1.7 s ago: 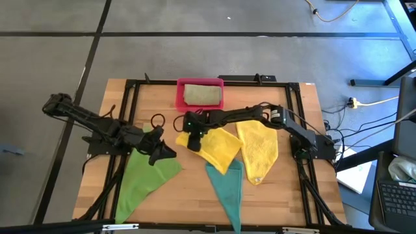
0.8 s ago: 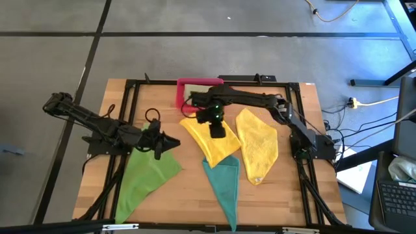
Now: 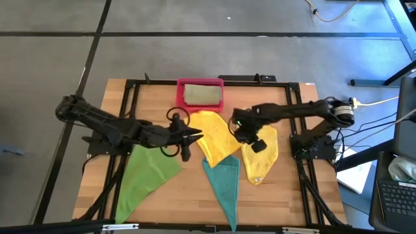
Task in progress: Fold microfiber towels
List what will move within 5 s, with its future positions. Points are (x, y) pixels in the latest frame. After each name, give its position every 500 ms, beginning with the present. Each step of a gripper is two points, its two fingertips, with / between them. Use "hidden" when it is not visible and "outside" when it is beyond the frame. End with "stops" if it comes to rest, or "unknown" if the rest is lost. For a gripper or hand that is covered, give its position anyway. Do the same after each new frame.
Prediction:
smooth yellow towel: (211, 136) (211, 136) (211, 136) (211, 136) (210, 136) (207, 135) (205, 134) (204, 132) stops
robot's left gripper: (202, 131)/(203, 135) (204, 136)/(205, 140) (200, 142)/(202, 145) (199, 145)/(200, 148) (199, 146)/(200, 149) (195, 145)/(196, 149) (202, 141)/(205, 147) (205, 139)/(210, 146) (207, 141)/(211, 148) (202, 145)/(207, 151) (200, 152)/(200, 152)
robot's right gripper: (244, 143)/(241, 140) (239, 146)/(235, 142) (242, 151)/(236, 147) (241, 150)/(239, 147) (233, 148)/(233, 148) (223, 147)/(223, 146) (218, 137)/(218, 137) (218, 135)/(218, 135) (215, 131)/(215, 130) (217, 128)/(217, 127) (217, 127)/(218, 127)

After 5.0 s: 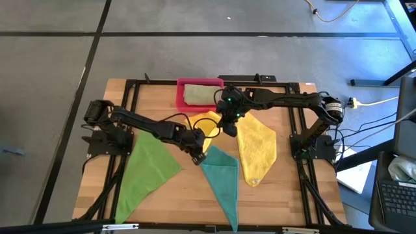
smooth yellow towel: (205, 130) (201, 135) (199, 139) (202, 139) (203, 131) (201, 118) (197, 117) (194, 134) (194, 147) (194, 147) (194, 140)
robot's left gripper: (200, 152)/(200, 152) (181, 141)/(181, 141) (178, 152)/(178, 152) (185, 141)/(185, 141) (183, 133)/(183, 133) (177, 110)/(177, 110) (172, 113)/(172, 113) (170, 129)/(170, 129) (164, 147)/(164, 147) (171, 127)/(171, 127) (173, 119)/(173, 119)
robot's right gripper: (217, 127)/(218, 127) (216, 140)/(216, 140) (212, 149)/(212, 148) (217, 137)/(217, 137) (216, 143)/(216, 143) (211, 106)/(211, 105) (213, 113)/(213, 112) (208, 128)/(208, 128) (211, 140)/(211, 139) (209, 120)/(209, 120) (210, 115)/(210, 115)

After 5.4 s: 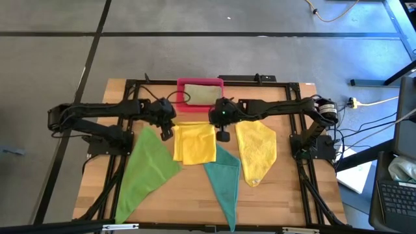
smooth yellow towel: (194, 143) (194, 150) (194, 154) (193, 156) (193, 156) (192, 156) (192, 157) (193, 145) (195, 125) (196, 104) (198, 96)
robot's left gripper: (174, 126)/(174, 126) (175, 143)/(175, 143) (177, 161)/(177, 161) (171, 163)/(171, 167) (168, 156)/(168, 161) (170, 137)/(172, 141) stops
robot's right gripper: (210, 124)/(210, 123) (211, 144)/(211, 143) (213, 159)/(213, 157) (215, 163)/(214, 158) (211, 150)/(212, 145) (207, 139)/(210, 134) (206, 150)/(208, 145) (206, 148)/(207, 147) (192, 130)/(192, 130) (200, 88)/(200, 88) (215, 84)/(215, 84)

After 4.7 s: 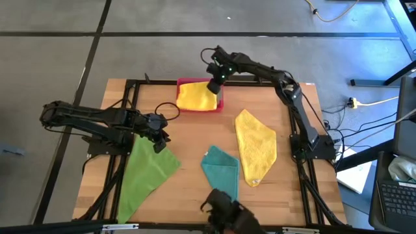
green towel: (145, 172) (145, 172) (145, 172) (145, 172) (145, 172) (145, 172) (145, 172) (145, 172) (146, 172) (150, 172) (180, 170)
robot's left gripper: (169, 137)/(170, 140) (168, 137)/(170, 140) (168, 137)/(170, 140) (168, 139)/(169, 143) (173, 155)/(173, 159) (178, 164)/(179, 169) (179, 165)/(181, 169) (177, 168)/(180, 171) (177, 174)/(178, 174) (182, 166)/(182, 166) (201, 156)/(201, 156)
robot's right gripper: (210, 88)/(210, 88) (214, 86)/(215, 85) (218, 87)/(223, 81) (210, 81)/(213, 75) (218, 117)/(220, 112) (232, 143)/(233, 139) (246, 159)/(247, 155) (244, 162)/(245, 158) (239, 157)/(240, 152) (237, 147)/(237, 142) (226, 137)/(225, 132)

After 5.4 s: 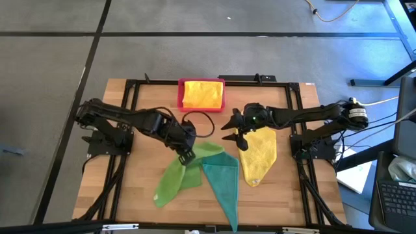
green towel: (184, 169) (179, 161) (177, 159) (177, 159) (177, 159) (177, 159) (177, 159) (177, 159) (180, 160) (186, 163) (192, 165)
teal towel: (224, 179) (224, 179) (224, 179) (224, 179) (225, 180) (231, 178) (244, 168) stops
textured yellow towel with tag: (256, 147) (256, 147) (256, 147) (256, 147) (256, 147) (259, 145) (268, 137) stops
robot's left gripper: (188, 147)/(188, 147) (169, 122)/(169, 122) (155, 128)/(156, 131) (187, 131)/(189, 133) (204, 131)/(206, 134) (202, 131)/(204, 133) (202, 131)/(205, 134) (203, 125)/(206, 126) (195, 125)/(197, 127) (193, 128)/(196, 130) (191, 126)/(194, 128)
robot's right gripper: (222, 138)/(221, 130) (220, 140)/(220, 132) (221, 142)/(221, 134) (223, 149)/(223, 141) (224, 166)/(223, 157) (246, 165)/(246, 157) (237, 148)/(239, 139) (209, 163)/(208, 157) (199, 165)/(199, 164) (194, 164)/(194, 164) (214, 172)/(214, 172)

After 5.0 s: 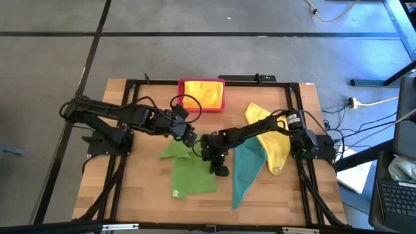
green towel: (192, 165) (210, 172) (211, 170) stops
robot's left gripper: (191, 126)/(194, 128) (187, 130)/(190, 132) (186, 147)/(189, 150) (194, 156)/(195, 159) (193, 156)/(194, 158) (186, 165)/(187, 168) (186, 166)/(187, 169) (177, 169)/(178, 172) (177, 166)/(178, 170) (183, 166)/(184, 171) (178, 166)/(179, 174)
robot's right gripper: (214, 172)/(214, 172) (230, 171)/(230, 170) (220, 158)/(219, 158) (239, 161)/(239, 161) (240, 159)/(240, 158) (236, 159)/(236, 159) (234, 156)/(234, 156) (232, 152)/(232, 152) stops

